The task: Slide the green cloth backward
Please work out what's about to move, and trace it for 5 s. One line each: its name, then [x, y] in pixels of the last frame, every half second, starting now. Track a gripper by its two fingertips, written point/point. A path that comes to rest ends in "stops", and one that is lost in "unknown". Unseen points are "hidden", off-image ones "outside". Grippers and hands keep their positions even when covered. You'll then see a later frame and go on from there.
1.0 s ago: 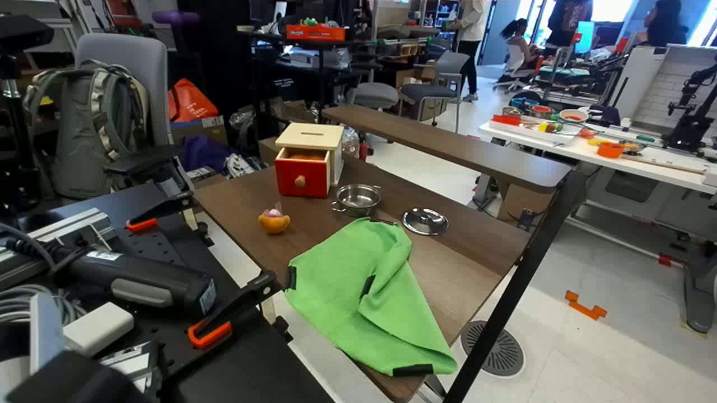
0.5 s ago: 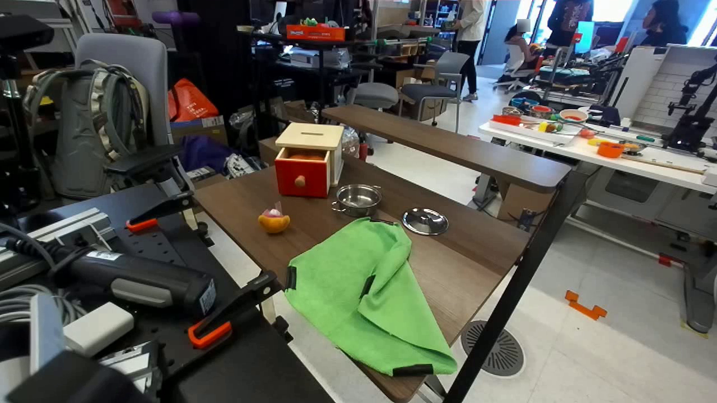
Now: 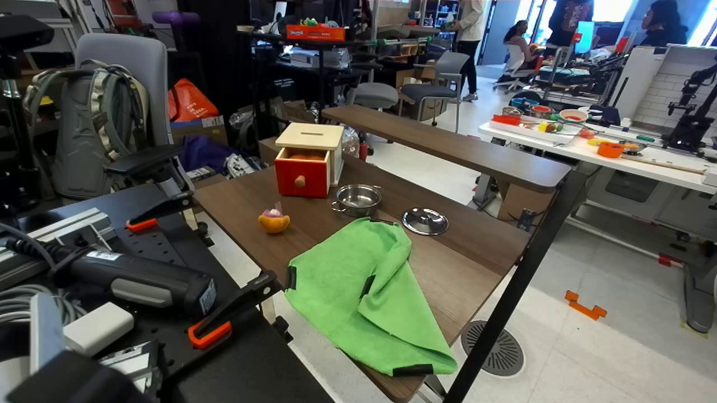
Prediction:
green cloth: [365, 297] [365, 297] [365, 297] [365, 297] [365, 297] [365, 298] [378, 296] [397, 293] [422, 293] [436, 288] [440, 285]
silver pot lid: [425, 222] [425, 222] [425, 222] [425, 222] [425, 222] [425, 222] [426, 221] [428, 221] [434, 218] [438, 213] [439, 212]
gripper: outside outside/[267, 1] [350, 112]/[312, 94] [376, 193]/[347, 167] [382, 251]/[357, 220] [382, 289]/[359, 254] [388, 296]/[365, 260] [411, 288]/[390, 253] [438, 289]/[419, 254] [452, 282]/[435, 248] [458, 278]/[441, 245]

